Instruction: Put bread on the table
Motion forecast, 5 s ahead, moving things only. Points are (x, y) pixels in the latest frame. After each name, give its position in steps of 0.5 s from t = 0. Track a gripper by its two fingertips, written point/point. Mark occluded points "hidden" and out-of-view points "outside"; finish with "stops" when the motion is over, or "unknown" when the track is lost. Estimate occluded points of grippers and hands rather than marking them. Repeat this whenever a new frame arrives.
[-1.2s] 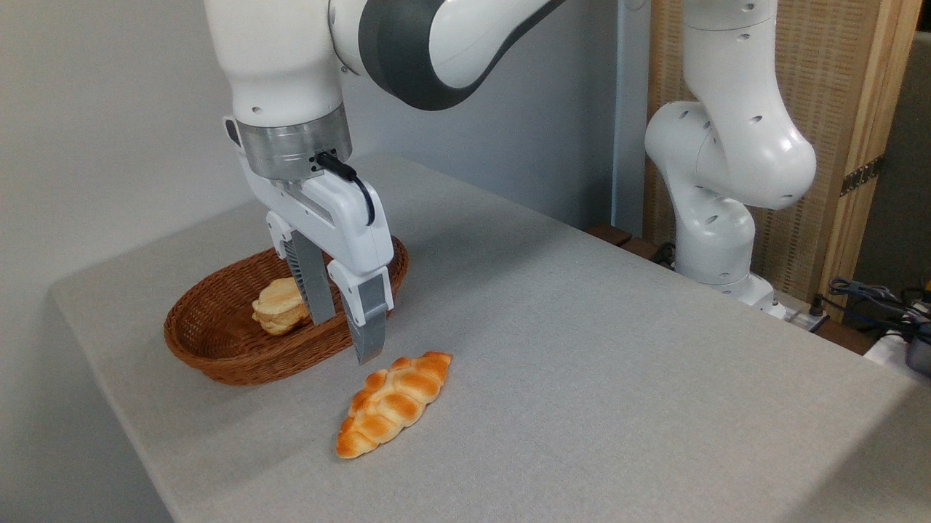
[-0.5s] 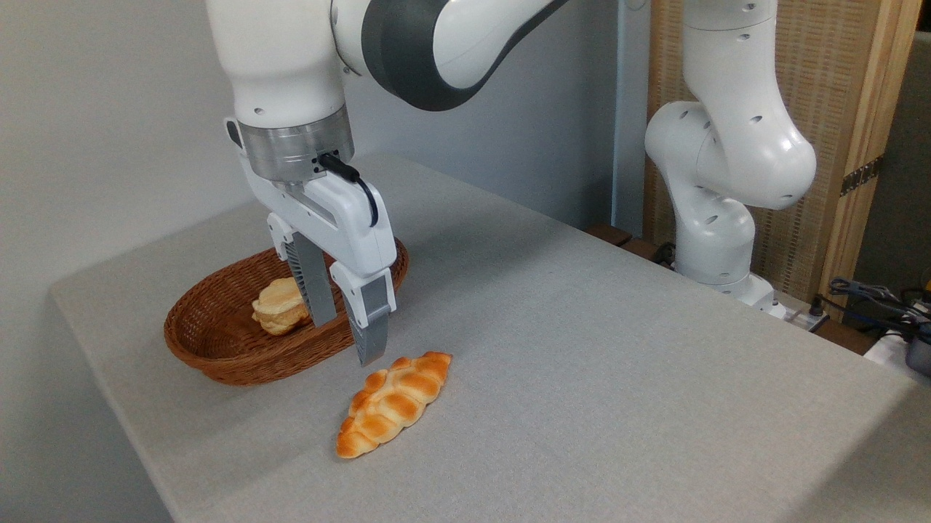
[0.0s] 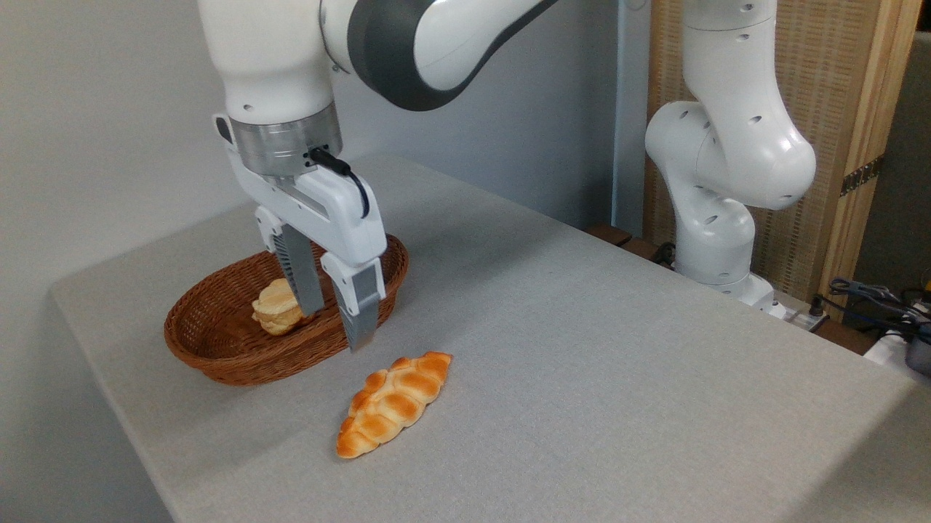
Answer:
round pale bread roll: (285, 307) (285, 307) (285, 307) (284, 307) (284, 309) (276, 304) (308, 326) (356, 360) (413, 400) (415, 402) (416, 407)
robot gripper: (361, 346)/(313, 311) (291, 317)/(247, 282) (294, 304)/(259, 270) (307, 320)/(278, 289) (305, 325)/(279, 295) (290, 311)/(271, 291) (325, 331)/(299, 309) (378, 364)/(343, 338) (438, 411)/(400, 378) (442, 415)/(401, 379) (447, 418)/(396, 376)

